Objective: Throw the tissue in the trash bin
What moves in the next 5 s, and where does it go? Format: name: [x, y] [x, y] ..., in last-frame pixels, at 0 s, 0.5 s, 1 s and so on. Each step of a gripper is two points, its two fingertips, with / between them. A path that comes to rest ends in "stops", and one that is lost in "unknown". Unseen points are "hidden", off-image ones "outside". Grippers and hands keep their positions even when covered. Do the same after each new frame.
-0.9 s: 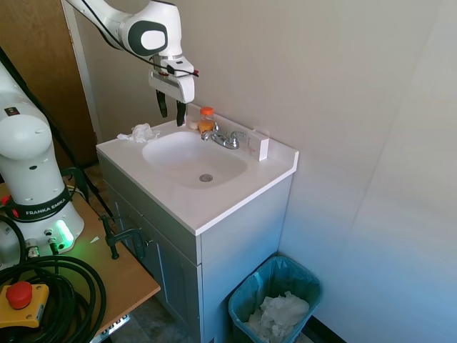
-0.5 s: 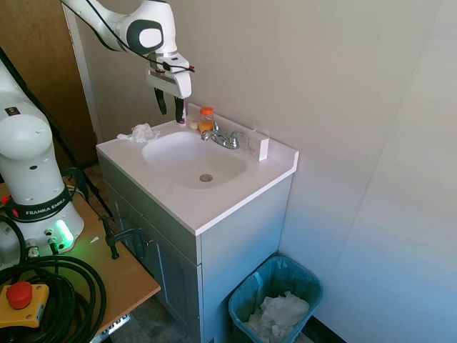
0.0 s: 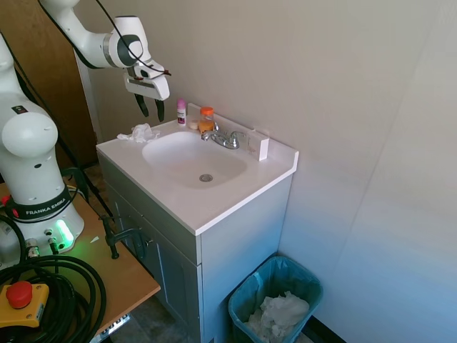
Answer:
crumpled white tissue: [141, 134] [141, 134] [142, 134] [142, 135] [147, 134] [169, 118] [211, 116] [257, 143] [293, 183] [296, 218] [298, 223]
robot gripper: [147, 116]/[161, 121] [140, 127]/[154, 132] [139, 133]/[153, 138] [142, 134]/[151, 138] [148, 133]/[152, 137] [170, 117]/[173, 120] [210, 116]/[212, 118] [253, 141]/[255, 144] [289, 181]/[291, 184] [295, 214]/[296, 217] [297, 220]/[298, 224]

